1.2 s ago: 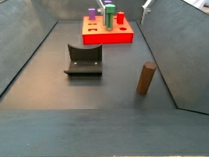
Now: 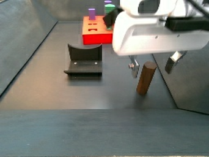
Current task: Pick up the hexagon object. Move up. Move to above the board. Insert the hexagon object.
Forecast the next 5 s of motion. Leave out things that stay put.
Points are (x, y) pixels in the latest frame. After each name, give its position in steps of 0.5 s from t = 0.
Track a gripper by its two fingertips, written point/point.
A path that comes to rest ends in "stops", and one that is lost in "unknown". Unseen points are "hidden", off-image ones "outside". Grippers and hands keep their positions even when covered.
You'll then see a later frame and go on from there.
brown hexagonal peg: (146, 78) (147, 78) (151, 78) (150, 76) (151, 68) (160, 52) (170, 31) (178, 15) hidden hidden hidden
gripper: (136, 75)/(166, 72) (141, 77)/(157, 74) (145, 77)/(157, 75) (143, 76)/(155, 74) (145, 66)/(157, 64) (152, 51)/(165, 49) (163, 29)/(176, 27) (173, 3)/(188, 2) outside outside outside

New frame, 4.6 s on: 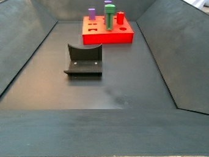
brown hexagonal peg: hidden hidden hidden (128, 1) (129, 3) (129, 7) (127, 11) (126, 15) (125, 18) (123, 19) (122, 20)
gripper: outside outside outside outside outside (124, 5)/(132, 6) (123, 8)/(131, 9) (122, 13)/(131, 14) (122, 15)/(131, 15) (121, 15)/(129, 16) (118, 20)/(126, 21)

